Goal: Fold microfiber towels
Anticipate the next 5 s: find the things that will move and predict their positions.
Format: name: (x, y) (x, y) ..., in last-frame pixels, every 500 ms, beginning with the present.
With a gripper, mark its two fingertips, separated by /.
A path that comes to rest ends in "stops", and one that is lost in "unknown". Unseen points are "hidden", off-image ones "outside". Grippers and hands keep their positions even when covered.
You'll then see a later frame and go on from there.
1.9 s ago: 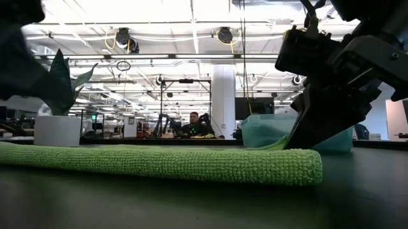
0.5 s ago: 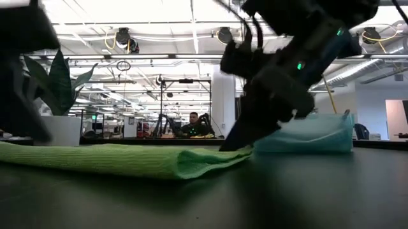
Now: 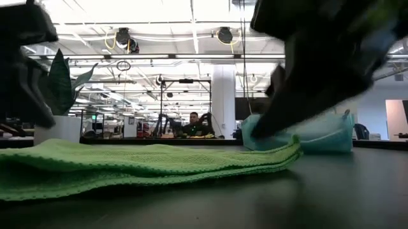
green microfiber towel: (121, 167) (122, 168) (127, 173) (128, 174) (131, 178) (134, 181) (133, 183) stops
left gripper: (52, 125)/(50, 122) (64, 138)/(62, 136) (59, 120)/(56, 119) (57, 77)/(55, 76) (51, 75)/(48, 73) (45, 73)/(42, 70) (45, 113)/(42, 111) (91, 126)/(90, 124) (90, 143)/(92, 141) (76, 138)/(78, 136) (76, 142)/(78, 140)
right gripper: (254, 136)/(252, 134) (233, 152)/(229, 148) (223, 150)/(220, 146) (202, 127)/(200, 124) (198, 125)/(196, 123) (193, 124)/(191, 122) (196, 136)/(194, 134) (194, 126)/(192, 123) (202, 137)/(200, 134) stops

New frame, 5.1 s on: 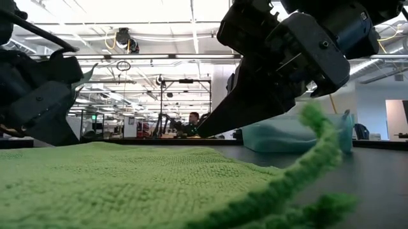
green microfiber towel: (131, 183) (131, 183) (124, 182) (118, 181) (114, 168) (112, 159) (107, 161) (102, 162) stops
left gripper: (75, 146)/(77, 144) (94, 131)/(96, 128) (88, 132)/(90, 130) (81, 138)/(83, 137) (84, 148)/(86, 146) (80, 120)/(82, 118) outside outside outside outside outside
right gripper: (200, 135)/(197, 132) (199, 134)/(196, 131) (188, 128)/(185, 125) (177, 133)/(175, 130) (174, 151)/(172, 149) (175, 141)/(173, 138) (178, 138)/(176, 134) (184, 130)/(182, 125) (188, 115)/(184, 109) (189, 118)/(185, 112) (214, 121)/(197, 112)

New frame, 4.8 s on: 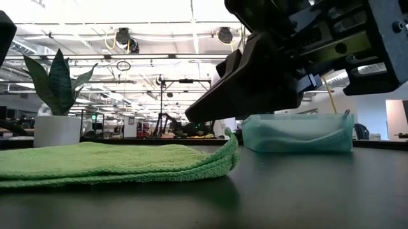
green microfiber towel: (102, 163) (102, 164) (102, 164) (113, 133) (116, 119) (117, 117) (116, 138) (116, 139) (112, 132) (118, 144) (118, 144)
left gripper: outside outside outside outside outside (13, 56)/(16, 57) (56, 101)/(59, 99) (66, 96)/(69, 93) (38, 74)/(41, 72) (62, 118)/(65, 116) (59, 108)/(51, 113)
right gripper: (191, 120)/(186, 113) (249, 122)/(213, 111) (209, 167)/(191, 148) (258, 114)/(251, 103) (231, 74)/(227, 67) (194, 56)/(191, 52) (195, 98)/(193, 95) (196, 106)/(194, 103) (190, 95)/(188, 92) (196, 112)/(194, 109) (195, 112)/(193, 109)

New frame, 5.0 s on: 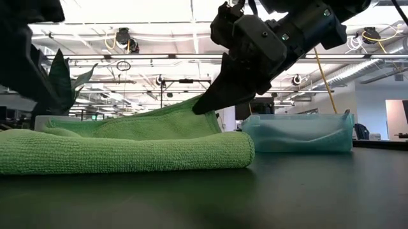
left gripper: (59, 108)/(51, 113) outside outside outside (5, 141)/(3, 140) outside outside (23, 134)/(20, 130) outside outside (26, 112)/(23, 109)
right gripper: (195, 112)/(193, 109) (195, 112)/(193, 109) (195, 112)/(193, 109) (195, 112)/(193, 109) (195, 112)/(193, 109) (195, 112)/(193, 109) (195, 112)/(193, 109) (195, 112)/(193, 109) (190, 111)/(188, 108) (175, 112)/(172, 108) (175, 114)/(173, 110)

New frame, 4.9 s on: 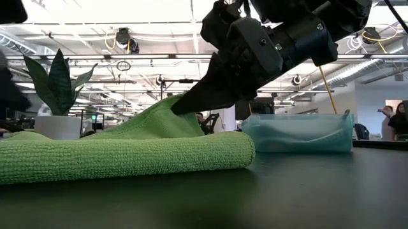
green microfiber towel: (115, 151) (111, 153) (109, 155) (106, 157) (102, 161) (99, 164) (97, 162) (96, 160) (83, 162) (32, 168) (29, 162)
left gripper: (28, 107)/(25, 104) (17, 134)/(15, 132) (33, 129)/(33, 126) (51, 118)/(53, 116) (59, 119)/(62, 116) (61, 120)/(63, 117) (37, 117)/(37, 114) (13, 114)/(10, 112) outside outside outside
right gripper: (175, 112)/(172, 108) (177, 122)/(174, 119) (174, 127)/(171, 123) (182, 132)/(174, 128) (201, 141)/(182, 137) (210, 147)/(185, 142) (183, 142)/(170, 139) (157, 137)/(154, 135) (162, 143)/(159, 141) (128, 89)/(125, 81) (86, 143)/(84, 140)

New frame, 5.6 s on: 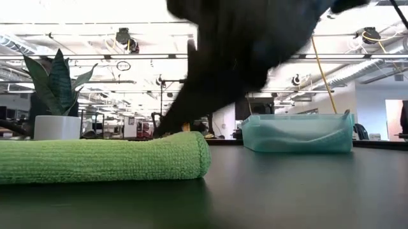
green microfiber towel: (80, 160) (88, 157) (95, 157) (103, 158) (110, 159) (153, 163) (156, 161) (191, 162) (175, 161) (164, 159) (161, 157)
left gripper: outside (29, 145)/(35, 143) (37, 145)/(42, 143) (47, 145)/(51, 143) (57, 145)/(61, 143) (75, 141)/(77, 139) (101, 144)/(103, 142) (118, 120)/(120, 113) (108, 102)/(110, 97) (101, 111)/(104, 107) (93, 137)/(95, 125)
right gripper: (155, 137)/(153, 134) (162, 144)/(160, 141) (171, 145)/(169, 143) (182, 146)/(180, 143) (192, 146)/(190, 144) (244, 142)/(240, 138) (226, 146)/(224, 143) (251, 82)/(248, 78) (248, 73)/(245, 70) (258, 104)/(255, 100) (271, 142)/(267, 138)

